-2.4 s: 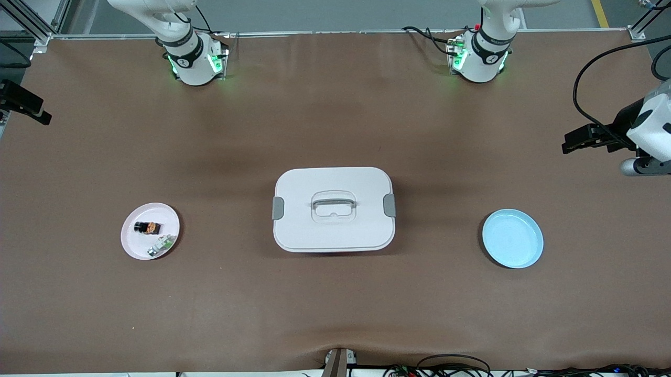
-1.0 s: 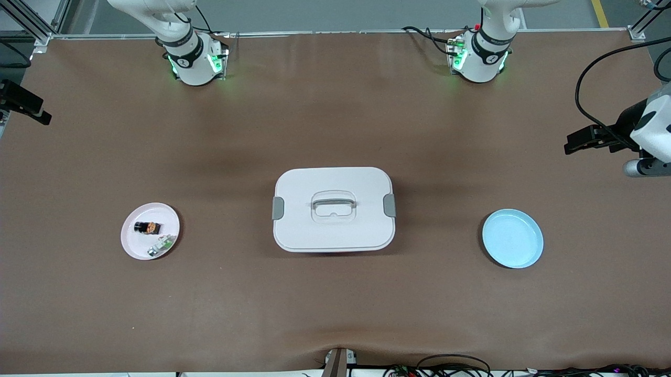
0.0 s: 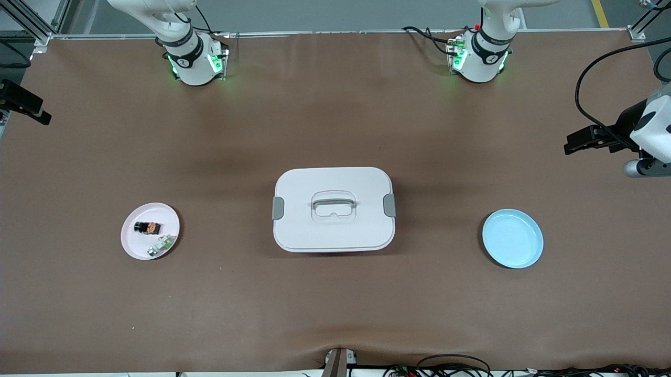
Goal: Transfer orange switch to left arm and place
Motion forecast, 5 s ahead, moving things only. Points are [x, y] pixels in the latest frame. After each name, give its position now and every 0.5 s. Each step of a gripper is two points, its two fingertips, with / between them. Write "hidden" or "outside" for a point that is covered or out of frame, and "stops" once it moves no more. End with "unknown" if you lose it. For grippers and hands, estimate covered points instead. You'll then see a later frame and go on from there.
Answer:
robot's right gripper: [3, 118]/[48, 121] [13, 132]/[57, 134] [36, 157]/[73, 161] [53, 176]/[86, 182] [61, 194]/[93, 200] [87, 208]/[116, 213] [113, 218]/[140, 222] [122, 219]/[148, 223] [126, 224]/[152, 228] stops

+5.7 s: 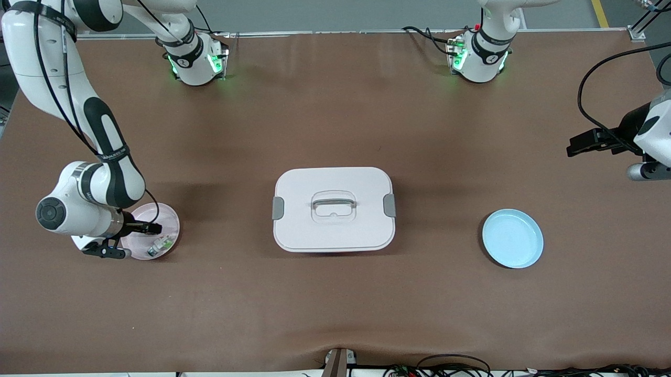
orange and black switch: [147, 227] [147, 227] [151, 222] [161, 211] [172, 200] [207, 195] [243, 190] [271, 186] [293, 183] [314, 181] [320, 179]
robot's left gripper: [569, 153]/[610, 151] [569, 153]/[610, 151] [570, 153]/[610, 151] [570, 153]/[610, 151] [567, 153]/[607, 151] [556, 154]/[587, 155] [558, 168]/[576, 170] [530, 172]/[551, 178] [483, 167]/[506, 172] [419, 153]/[447, 158] [384, 154]/[413, 160]
robot's right gripper: [132, 226]/[157, 229] [136, 226]/[156, 228] [139, 221]/[158, 224] [129, 206]/[148, 210] [160, 189]/[177, 202] [196, 183]/[210, 203] [237, 172]/[247, 197] [276, 163]/[282, 192] [295, 161]/[299, 192] [322, 159]/[324, 190] [325, 157]/[326, 188]

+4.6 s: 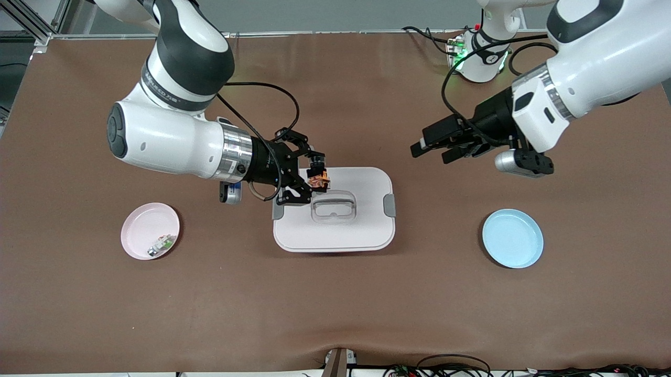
orange and black switch: [319, 180] [321, 179] [316, 184] [309, 191] [307, 192] stops
robot's left gripper: [412, 153]/[440, 159] [374, 154]/[404, 159] [336, 155]/[366, 159] [323, 175]/[350, 176] [302, 184]/[329, 185] [298, 193]/[324, 192] [287, 191]/[313, 191] [288, 193]/[310, 192] [292, 194]/[301, 194] stops
robot's right gripper: [323, 159]/[324, 190] [326, 156]/[328, 187] [321, 163]/[323, 193] [309, 173]/[312, 201] [309, 173]/[312, 202] [309, 173]/[312, 202] [308, 173]/[312, 202] [308, 173]/[312, 202] [308, 173]/[311, 202] [307, 173]/[310, 202] [297, 171]/[302, 209]

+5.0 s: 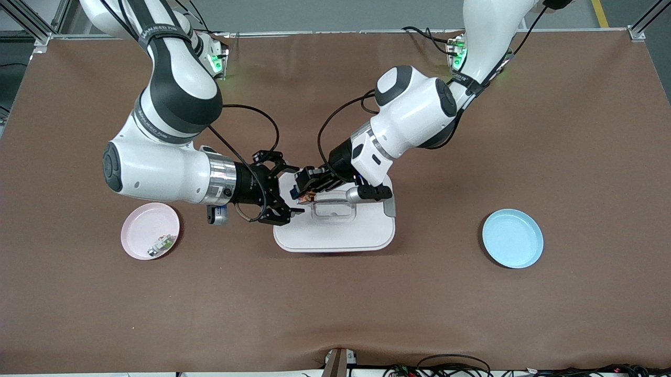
orange and black switch: [305, 196] [308, 186] [342, 160] [412, 155] [487, 154] [566, 167] [585, 186] [567, 193] [545, 206] [533, 219] [520, 229]
robot's left gripper: [292, 195]/[301, 195] [296, 184]/[306, 184] [327, 156]/[337, 158] [400, 135]/[411, 136] [474, 150]/[486, 149] [556, 168]/[566, 163] [577, 190]/[585, 184] [569, 204]/[573, 194] [548, 218]/[549, 207] [537, 228]/[537, 218] [523, 237]/[524, 227]
robot's right gripper: [297, 171]/[302, 209] [256, 160]/[272, 192] [206, 162]/[230, 185] [148, 170]/[179, 183] [88, 175]/[126, 180] [57, 173]/[98, 177] [36, 172]/[77, 176] [24, 172]/[64, 177] [21, 156]/[62, 160] [17, 154]/[59, 158] [3, 148]/[46, 153]

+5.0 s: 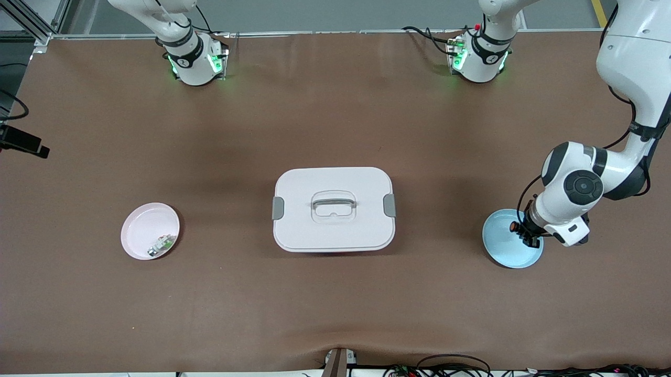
orange and black switch: [520, 228] [518, 235] [514, 237] stops
robot's left gripper: [523, 237]/[524, 227] [521, 244]/[521, 234] [516, 247]/[516, 237] [514, 246]/[514, 237] [514, 251]/[515, 232] [516, 256]/[517, 229] [515, 256]/[521, 229] [515, 244]/[528, 222] [520, 232]/[541, 216] [518, 214]/[546, 213] [543, 204]/[577, 203]
robot's right gripper: [3, 149]/[46, 154] [2, 138]/[45, 142] [6, 139]/[48, 142] [6, 140]/[51, 141] outside/[40, 140] stops

